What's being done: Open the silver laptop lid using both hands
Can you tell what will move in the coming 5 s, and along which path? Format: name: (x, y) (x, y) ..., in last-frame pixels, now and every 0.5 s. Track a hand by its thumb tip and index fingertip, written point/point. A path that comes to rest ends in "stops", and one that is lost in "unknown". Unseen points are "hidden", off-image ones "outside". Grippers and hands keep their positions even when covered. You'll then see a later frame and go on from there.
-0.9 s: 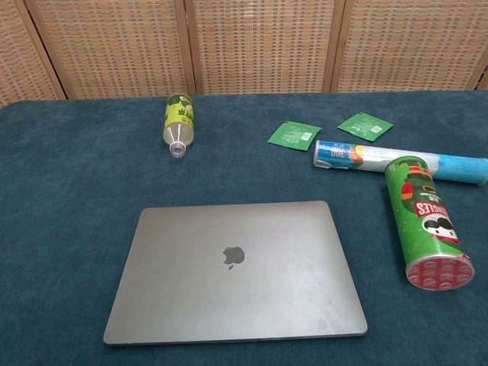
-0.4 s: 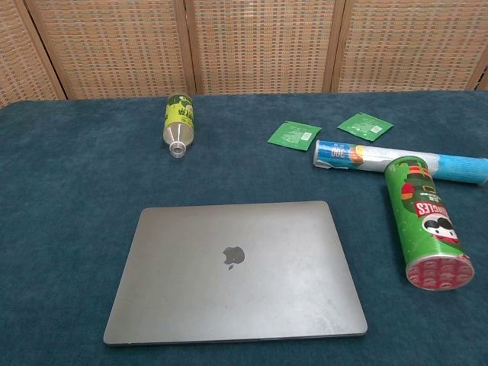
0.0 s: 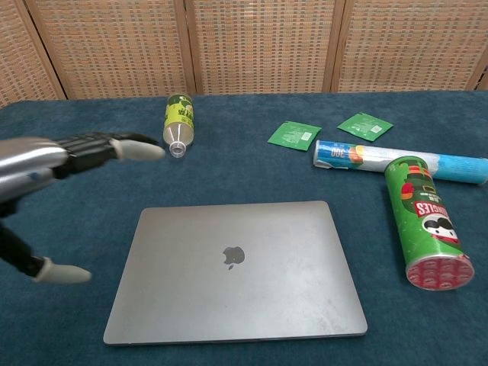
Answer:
silver laptop: (235, 273) (235, 273) (235, 273) (235, 273) (236, 269) (239, 252) (246, 222) (242, 217) (239, 215) (237, 214) (235, 212)
left robot hand: (89, 276)/(163, 153) (178, 319)/(263, 212) (211, 342)/(296, 243) (226, 353)/(307, 259) (233, 342)/(306, 255) (239, 303)/(301, 233) (250, 227)/(302, 156) (245, 204)/(292, 131) (235, 187)/(277, 114) (228, 175)/(266, 102) (223, 169)/(261, 96)
right robot hand: outside outside outside outside outside outside outside (477, 256)/(419, 215) (409, 253)/(362, 224) (368, 253)/(328, 233) (362, 259)/(326, 241)

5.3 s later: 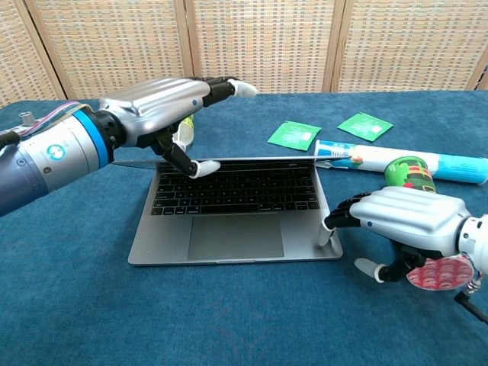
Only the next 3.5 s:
silver laptop: (234, 210) (233, 194) (232, 171) (233, 162) stops
left robot hand: (219, 165)/(255, 92) (198, 140)/(230, 72) (185, 103)/(210, 39) (178, 88)/(198, 29) (163, 75)/(181, 17) (147, 60)/(170, 5) (104, 26)/(126, 0) outside
right robot hand: (356, 262)/(321, 244) (350, 262)/(316, 244) (349, 264)/(315, 245) (345, 267)/(312, 248) (346, 268)/(313, 249) (348, 240)/(309, 215) (387, 174)/(329, 133) outside

